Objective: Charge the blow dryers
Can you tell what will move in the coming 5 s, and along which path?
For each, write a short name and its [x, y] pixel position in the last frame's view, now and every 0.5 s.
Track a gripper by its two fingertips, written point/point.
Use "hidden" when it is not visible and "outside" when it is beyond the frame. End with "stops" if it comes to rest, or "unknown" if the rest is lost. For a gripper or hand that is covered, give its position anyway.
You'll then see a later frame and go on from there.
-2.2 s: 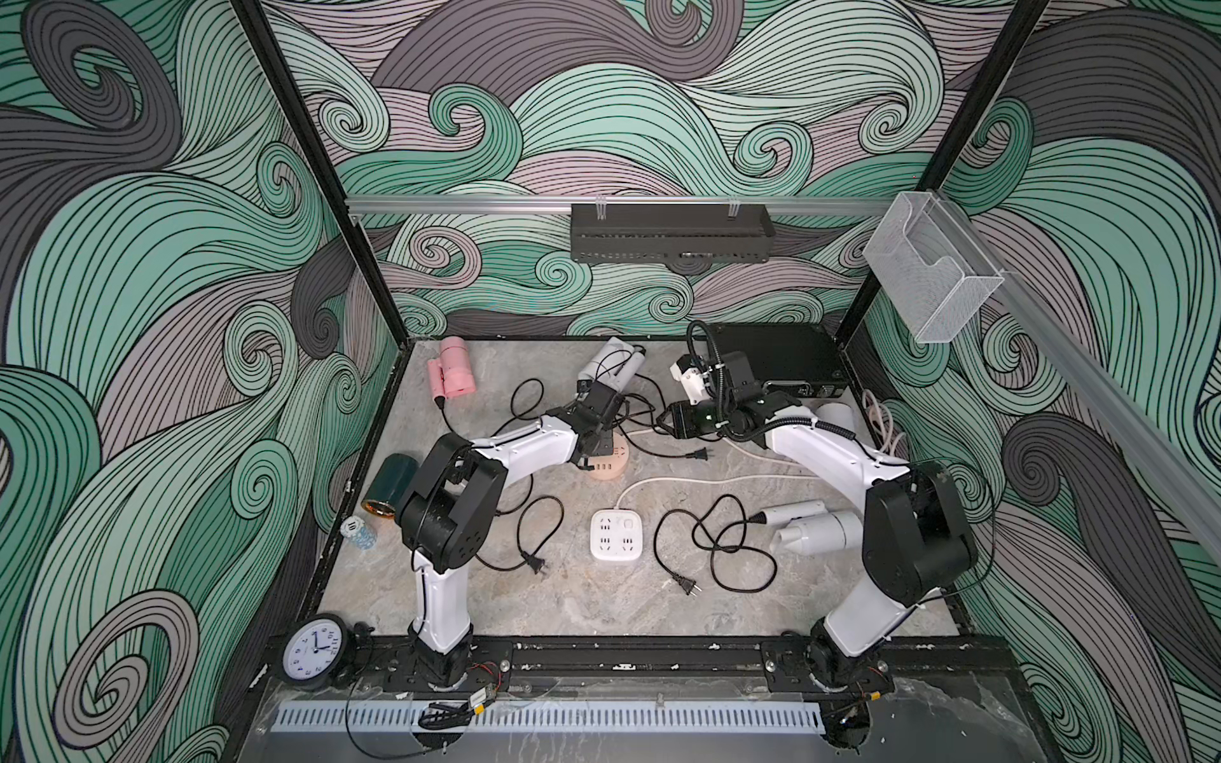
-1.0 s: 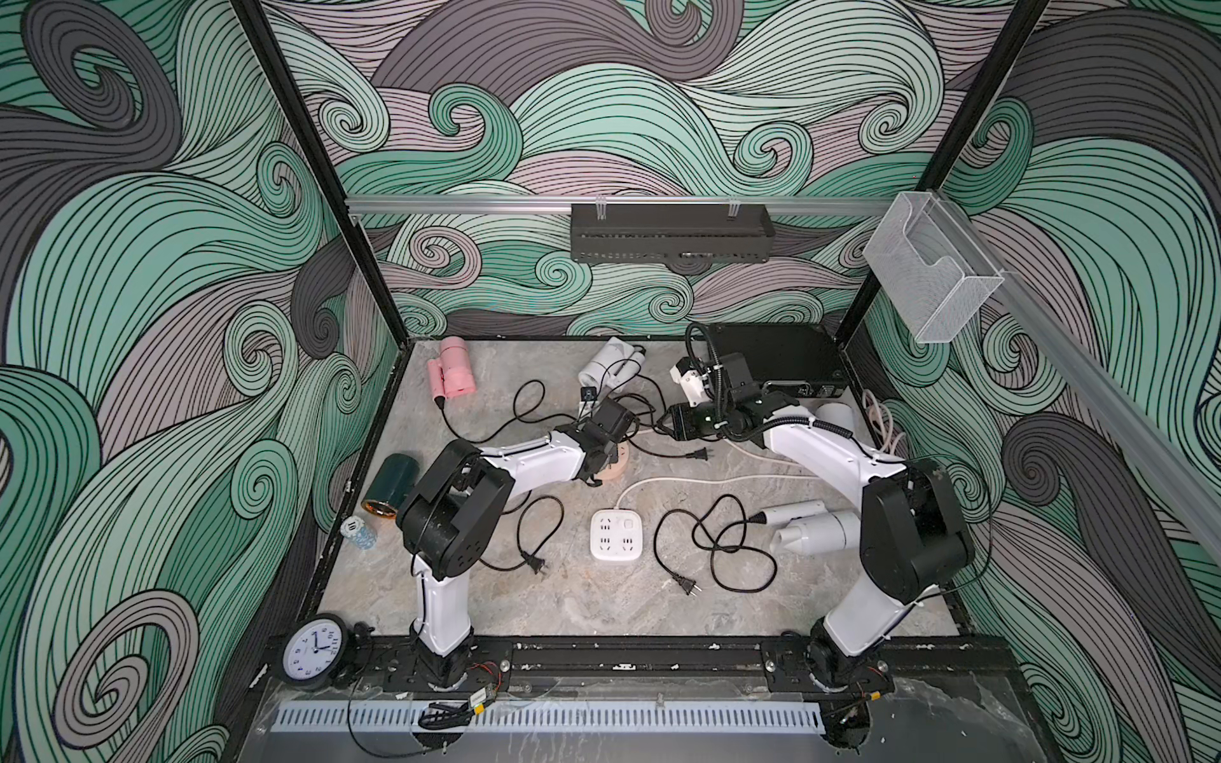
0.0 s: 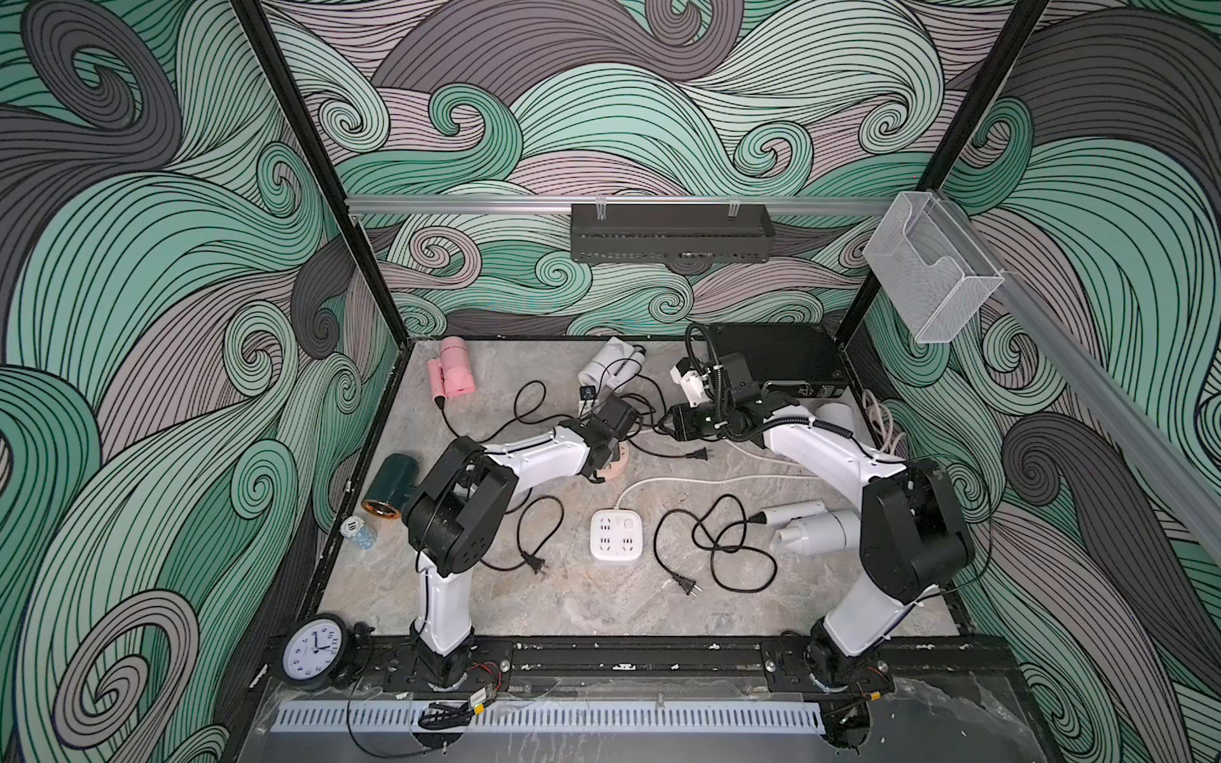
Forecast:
robot's left gripper: [589, 447]/[591, 447] [587, 456]/[590, 456] [587, 456]/[590, 456] [587, 454]/[590, 454] [586, 455]/[592, 454] [579, 469]/[594, 469] [578, 467]/[595, 467] [561, 465]/[577, 462] stops
robot's right gripper: [660, 424]/[673, 422] [660, 424]/[673, 422] [661, 425]/[673, 423] [663, 431]/[677, 429] [669, 432]/[683, 429] [679, 435]/[695, 430] [692, 436]/[709, 431] [683, 457]/[696, 447] stops

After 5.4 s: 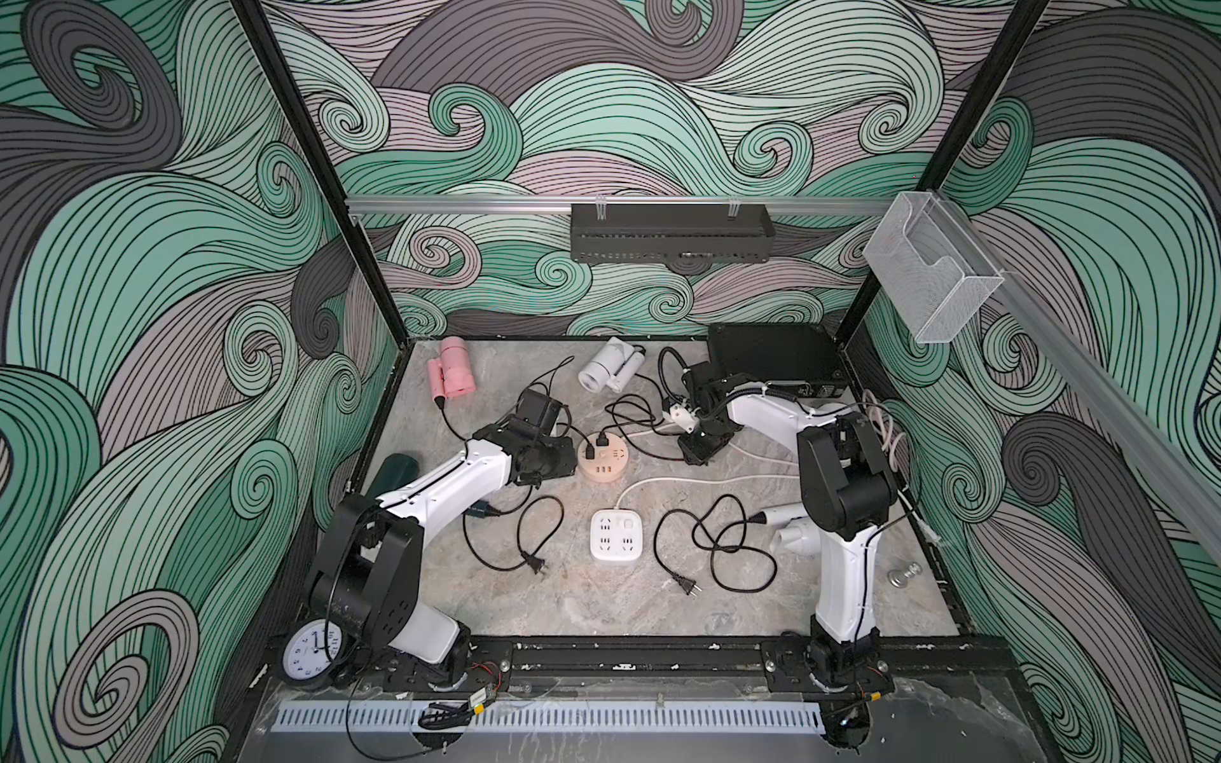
black plug of white dryer: [696, 454] [695, 456] [694, 459] [697, 460] [700, 461] [713, 451] [725, 441] [727, 432] [700, 434] [691, 438] [688, 440]
robot's left gripper: [558, 466]/[575, 463] [558, 466]/[575, 463] [558, 467]/[575, 464] [555, 468]/[572, 464] [551, 463]/[568, 459] [563, 449]/[578, 443] [571, 435]/[586, 428] [605, 421]/[621, 414] [660, 425]/[675, 419] stops
robot's right gripper: [689, 462]/[700, 453] [688, 459]/[704, 446] [689, 468]/[705, 454] [693, 468]/[705, 458] [700, 471]/[709, 463] [709, 457]/[720, 454] [730, 455]/[741, 456] [724, 424]/[735, 425] [692, 434]/[700, 434] [686, 434]/[694, 434] [683, 438]/[690, 438]

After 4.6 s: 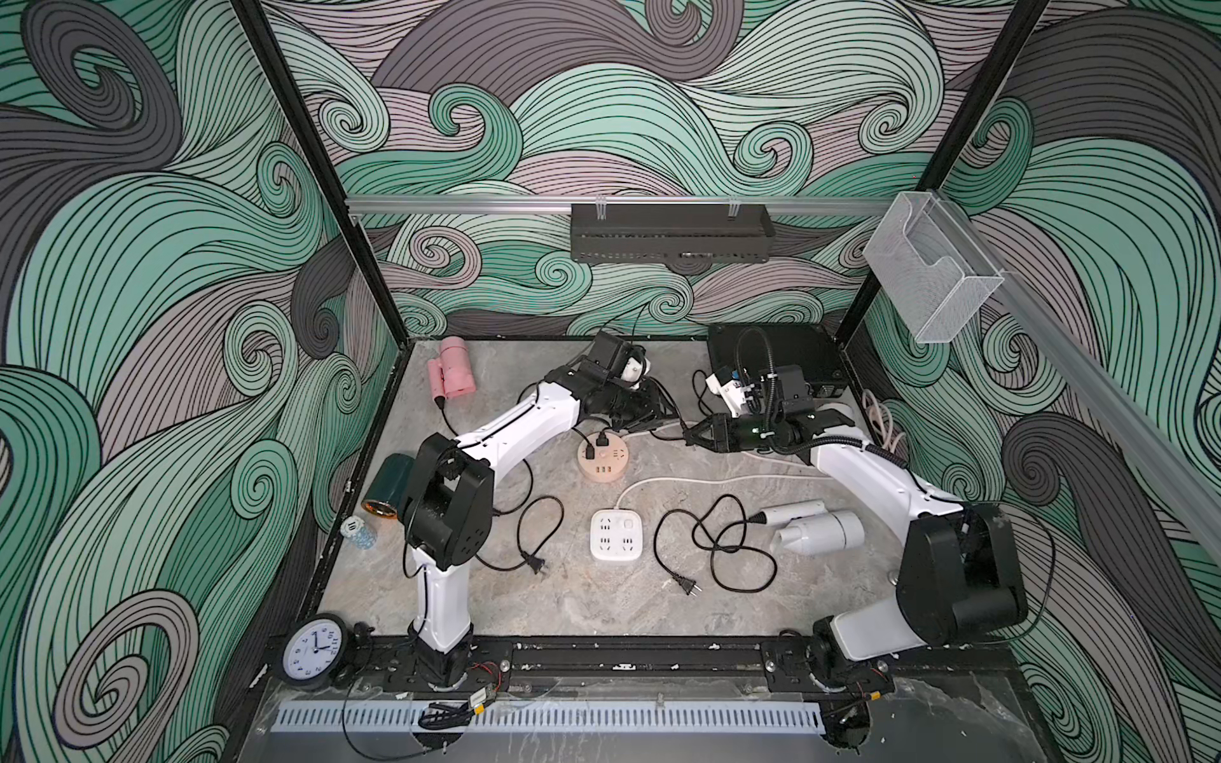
black plug of white dryer: [691, 439] [687, 441] [685, 439] [682, 438] [678, 437] [670, 435] [663, 439] stops
robot's right gripper: [685, 436]/[693, 436] [683, 439]/[690, 439] [681, 438]/[688, 438] [675, 439]/[680, 439] [670, 437]/[680, 438] [659, 428]/[671, 423] [654, 435]/[667, 430] [655, 433]/[661, 431] stops

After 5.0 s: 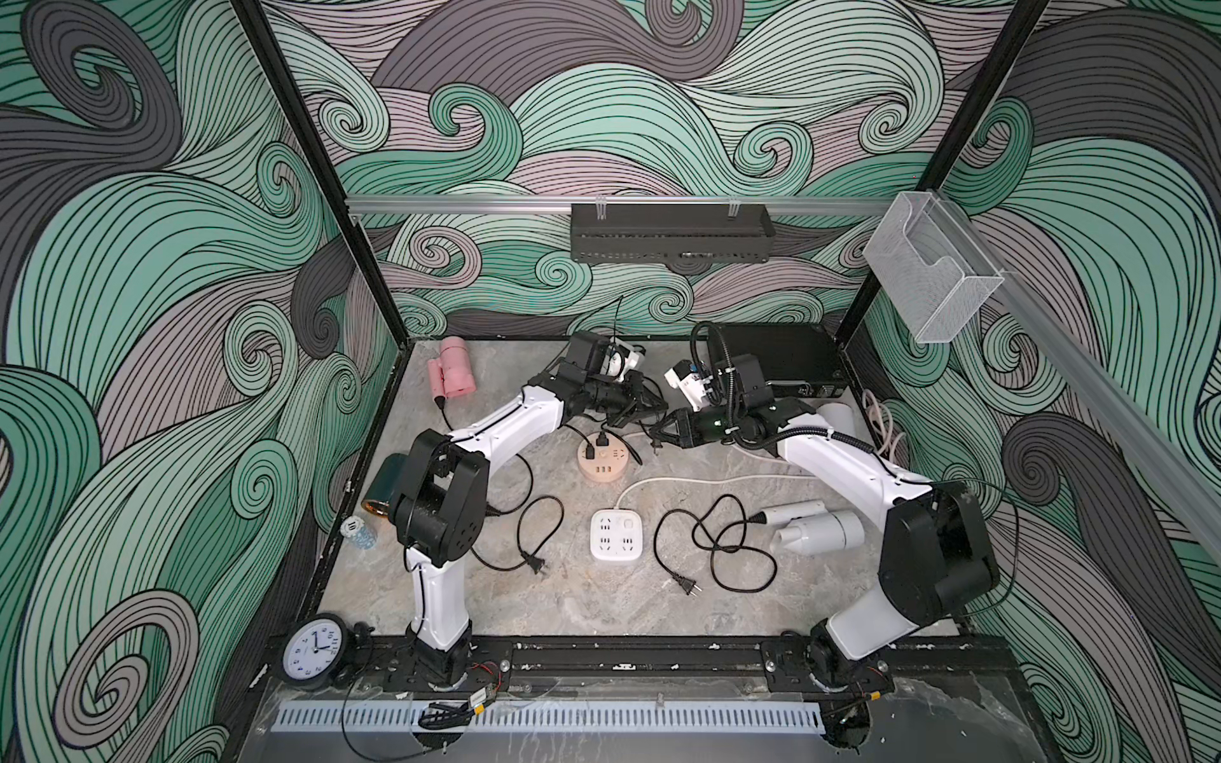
black plug of white dryer: [656, 439] [658, 441] [660, 441] [662, 443] [658, 445] [662, 451] [676, 450] [695, 443] [693, 466] [655, 471] [630, 459]
robot's left gripper: [667, 408]/[667, 408] [664, 409]/[665, 408] [666, 411]/[666, 411] [665, 414]/[665, 414] [664, 416]/[665, 415] [664, 417]/[665, 416] [615, 419]/[632, 411] [633, 456]/[639, 453] [643, 450]/[650, 447] [641, 423]/[648, 419] [634, 409]/[639, 405]
robot's right gripper: [652, 432]/[655, 432] [652, 432]/[662, 431] [653, 436]/[664, 434] [656, 438]/[668, 435] [650, 445]/[660, 442] [655, 445]/[660, 444] [671, 445]/[676, 444] [691, 435]/[697, 435] [689, 461]/[695, 461] [653, 466]/[658, 466] [628, 449]/[633, 450]

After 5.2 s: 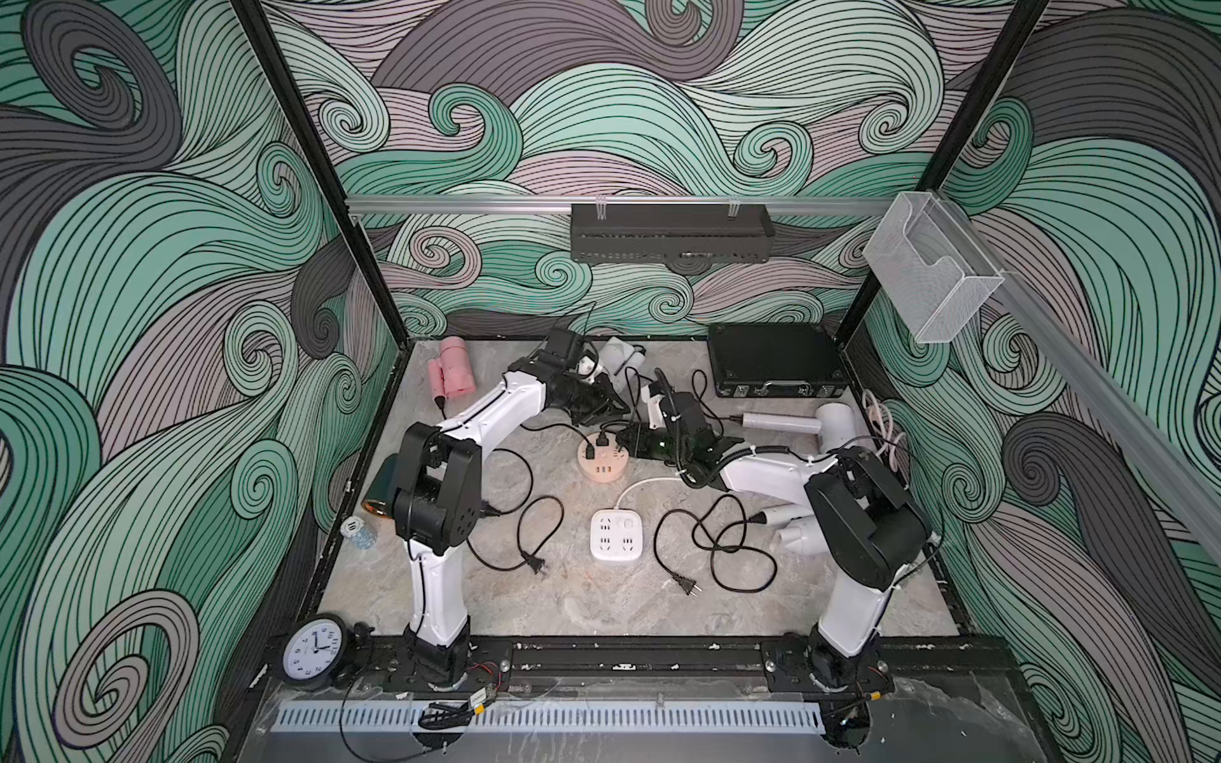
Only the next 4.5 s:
robot's left gripper: [622, 414]/[628, 410] [580, 417]/[586, 412] [557, 427]/[564, 422] [549, 431]/[556, 426] [543, 433]/[550, 428] [540, 436]/[546, 430] [536, 437]/[543, 431] [534, 437]/[541, 431] [531, 441]/[538, 435] [527, 445]/[534, 438]

